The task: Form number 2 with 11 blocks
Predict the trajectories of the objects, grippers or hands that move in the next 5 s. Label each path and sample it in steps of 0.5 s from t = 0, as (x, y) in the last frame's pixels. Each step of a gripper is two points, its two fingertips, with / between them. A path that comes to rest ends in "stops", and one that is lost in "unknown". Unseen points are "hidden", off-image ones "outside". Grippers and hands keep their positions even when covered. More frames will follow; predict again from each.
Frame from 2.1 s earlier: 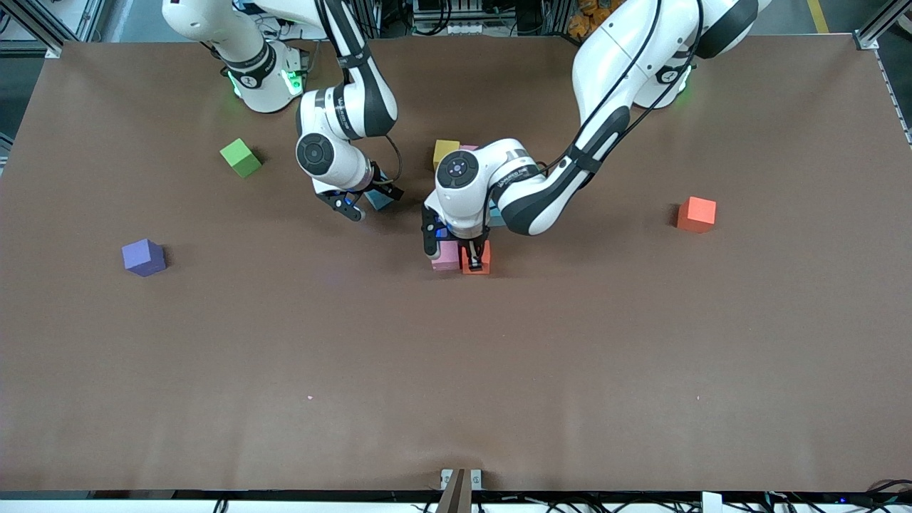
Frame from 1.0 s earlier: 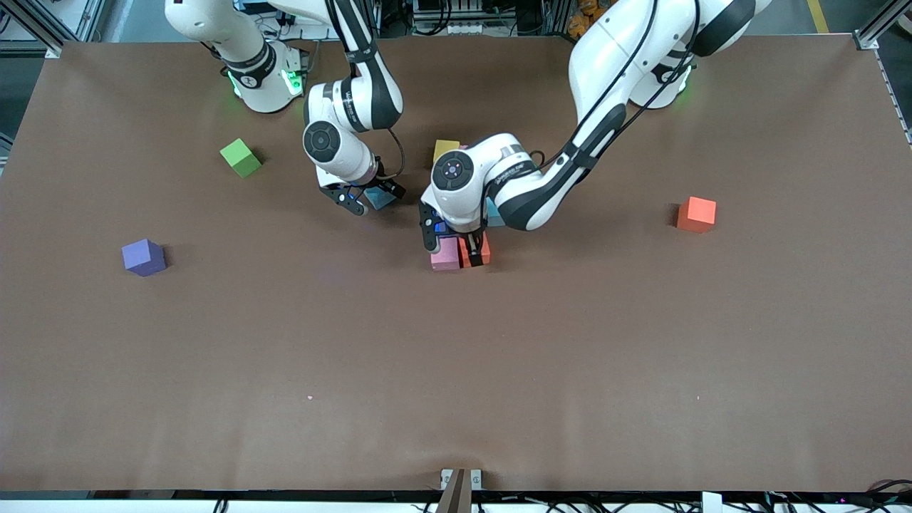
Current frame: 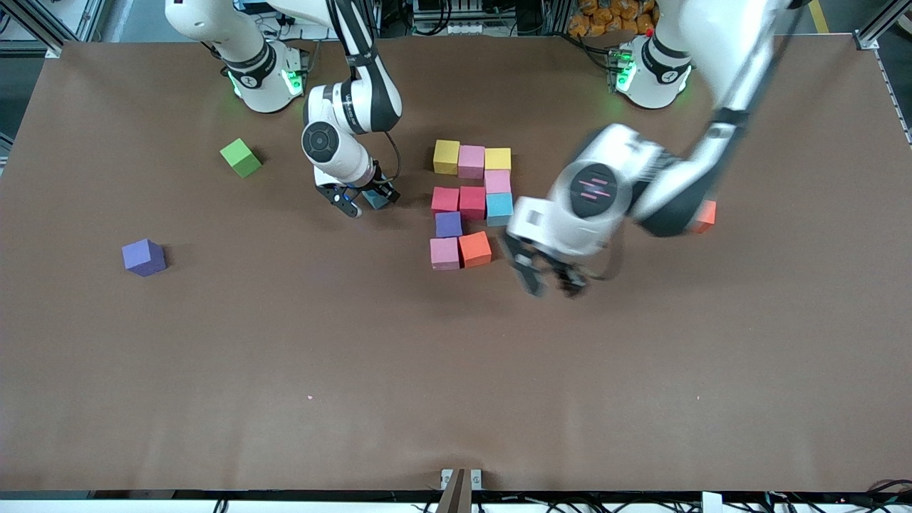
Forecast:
teal block: (376, 195) (381, 200) (388, 204) (405, 209) (422, 215) (448, 220) (480, 225) (502, 231) (509, 238) (509, 243) (507, 246)
robot's left gripper: (546, 249)/(568, 287) (713, 264)/(757, 290) (812, 251)/(868, 264) (837, 243)/(896, 250) (862, 221)/outside (854, 195)/outside (860, 188)/outside (838, 186)/(906, 192) (808, 187)/(868, 190) (786, 186)/(846, 190) (783, 185)/(843, 190)
robot's right gripper: (373, 179)/(393, 196) (379, 185)/(393, 197) (391, 190)/(403, 203) (405, 192)/(418, 207) (424, 198)/(435, 216) (461, 207)/(468, 227) (490, 211)/(494, 232) (515, 218)/(519, 238) (520, 225)/(524, 245) (518, 232)/(521, 250) (517, 235)/(520, 254)

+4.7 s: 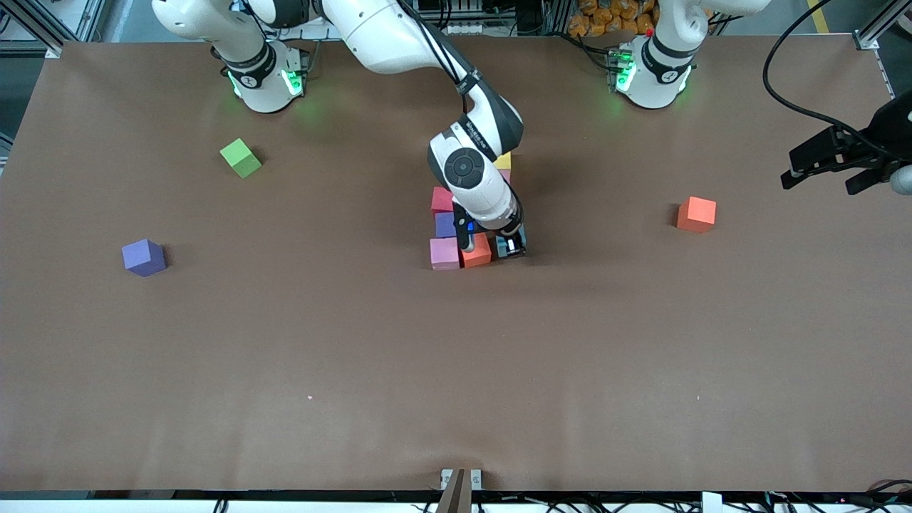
robot's left gripper: (784, 185)/(844, 189) (785, 186)/(844, 190) (791, 191)/(850, 194) (803, 195)/(862, 198) (800, 198)/(859, 201) (799, 199)/(857, 202) (797, 200)/(855, 203) (796, 199)/(854, 202) (799, 196)/(858, 198) (795, 192)/(856, 195) (786, 189)/(846, 193)
robot's right gripper: (519, 232)/(522, 251) (515, 237)/(518, 256) (509, 242)/(512, 261) (507, 245)/(509, 264) (505, 246)/(508, 265) (505, 242)/(508, 268) (510, 236)/(515, 270) (515, 227)/(521, 262) (475, 249)/(484, 286) (411, 280)/(424, 320) (316, 292)/(338, 330)

